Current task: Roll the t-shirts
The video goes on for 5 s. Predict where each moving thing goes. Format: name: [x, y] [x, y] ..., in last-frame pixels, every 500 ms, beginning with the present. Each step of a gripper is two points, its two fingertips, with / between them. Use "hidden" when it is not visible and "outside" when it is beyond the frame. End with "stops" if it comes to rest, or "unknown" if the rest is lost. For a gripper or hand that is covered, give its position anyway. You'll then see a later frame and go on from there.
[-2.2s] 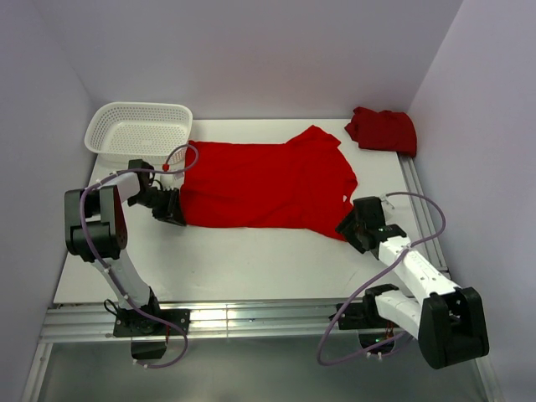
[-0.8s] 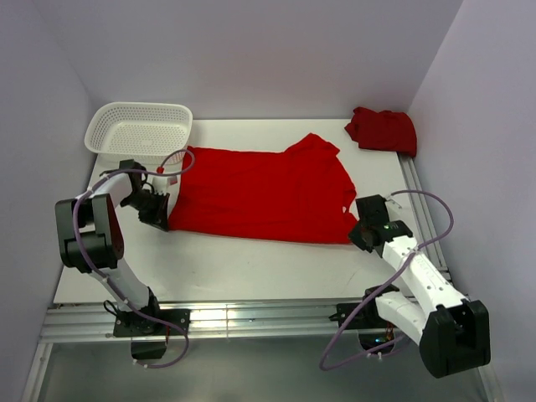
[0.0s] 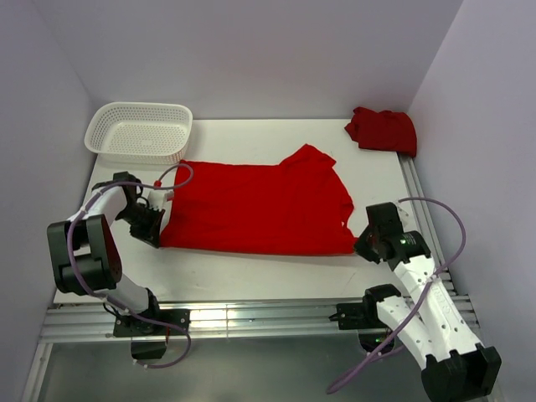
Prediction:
bright red t-shirt: [262, 206] [263, 214] [264, 218] stops
robot's left gripper: [158, 246]/[158, 246] [154, 253]/[156, 254] [139, 231]/[151, 235] [159, 171]/[173, 177] [181, 166]/[193, 172] [182, 165]/[193, 171] [185, 164]/[188, 165] [184, 162]/[189, 165] [185, 168]/[190, 170] stops
robot's right gripper: [356, 250]/[356, 250] [356, 255]/[361, 259] [351, 239]/[361, 246] [340, 161]/[350, 167] [332, 152]/[340, 158] [330, 154]/[338, 160] [330, 154]/[337, 159] [326, 155]/[335, 161] [325, 156]/[333, 161] [321, 148]/[331, 153] [303, 152]/[312, 154]

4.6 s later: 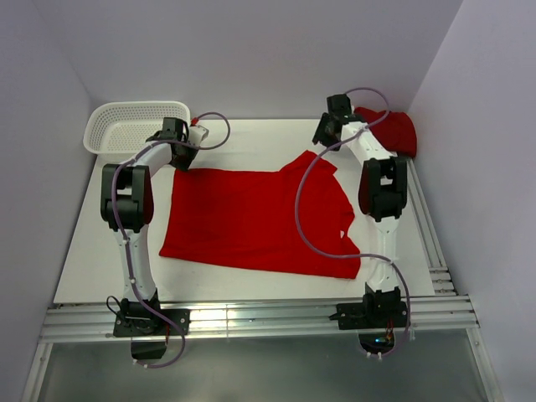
bright red t-shirt: [264, 219] [264, 219] [264, 219] [264, 218] [265, 215] [264, 218] [264, 226] [265, 230] stops
robot's left gripper: [188, 169]/[188, 169] [189, 169]/[189, 169] [189, 169]/[189, 169] [189, 168]/[189, 168] [187, 162]/[187, 162] [185, 168]/[185, 168] [184, 183]/[184, 183] [179, 204]/[179, 204] [180, 214]/[180, 214] [176, 218]/[182, 223] [172, 202]/[180, 208]
robot's right gripper: [316, 144]/[326, 149] [304, 155]/[313, 157] [309, 154]/[309, 154] [311, 155]/[311, 155] [309, 132]/[309, 132] [322, 167]/[322, 167] [324, 195]/[324, 195] [324, 218]/[324, 218] [327, 227]/[327, 227] [320, 228]/[326, 231] [333, 204]/[343, 210]

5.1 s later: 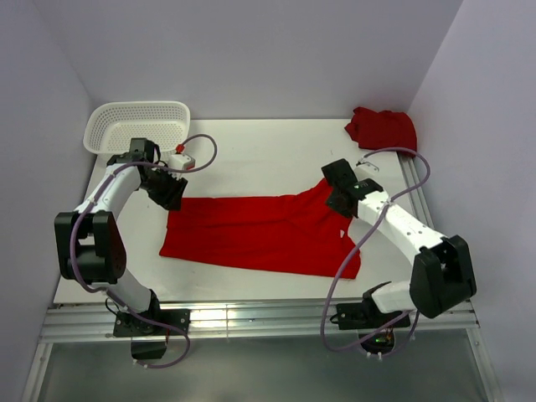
robot's right gripper: [336, 204]/[343, 209] [332, 196]/[341, 200] [336, 201]/[336, 201] [339, 199]/[339, 199] [339, 219]/[339, 219] [332, 219]/[340, 223] [321, 231]/[326, 233] [318, 234]/[325, 235] [318, 237]/[327, 240] [322, 238]/[323, 239] [323, 228]/[323, 228]

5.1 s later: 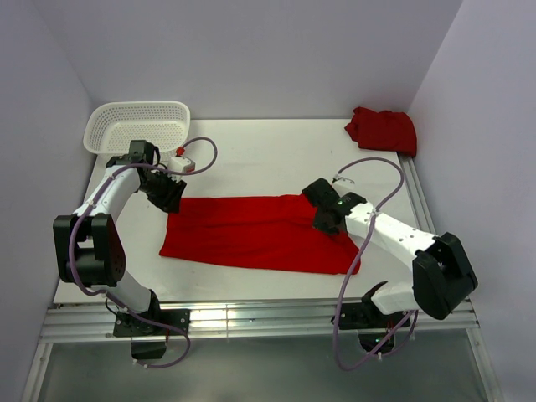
robot's right gripper: [323, 227]/[323, 227] [322, 230]/[329, 232] [322, 234]/[326, 235] [323, 221]/[323, 221] [318, 219]/[318, 219] [318, 230]/[322, 231] [314, 228]/[320, 230] [312, 238]/[318, 239] [312, 239]/[318, 240] [312, 236]/[312, 236] [309, 227]/[309, 227]

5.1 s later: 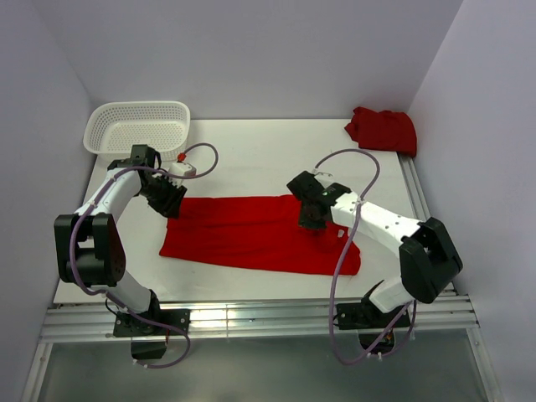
robot's right gripper: [308, 226]/[308, 226] [299, 228]/[299, 228] [290, 236]/[290, 236] [294, 230]/[305, 231] [326, 247]/[335, 251] [326, 237]/[334, 242] [326, 239]/[333, 243] [332, 238]/[332, 238] [339, 246]/[339, 246] [340, 239]/[354, 248] [337, 230]/[354, 239]

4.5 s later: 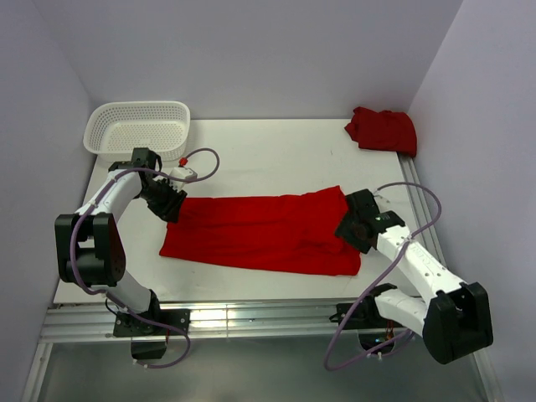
bright red t-shirt: [265, 231] [265, 231] [268, 229] [299, 225] stops
robot's left gripper: [172, 216]/[178, 222] [171, 217]/[177, 223] [173, 216]/[179, 222] [177, 209]/[187, 217] [191, 200]/[201, 203] [198, 202]/[207, 202] [205, 202]/[210, 203] [208, 202]/[208, 202] stops
robot's right gripper: [339, 237]/[355, 246] [337, 230]/[353, 239] [348, 229]/[348, 229] [379, 217]/[384, 221] [342, 201]/[356, 209] [243, 225]/[257, 227] [196, 239]/[211, 238] [197, 253]/[208, 252] [202, 257]/[205, 257] [193, 256]/[202, 254] [196, 252]/[205, 250]

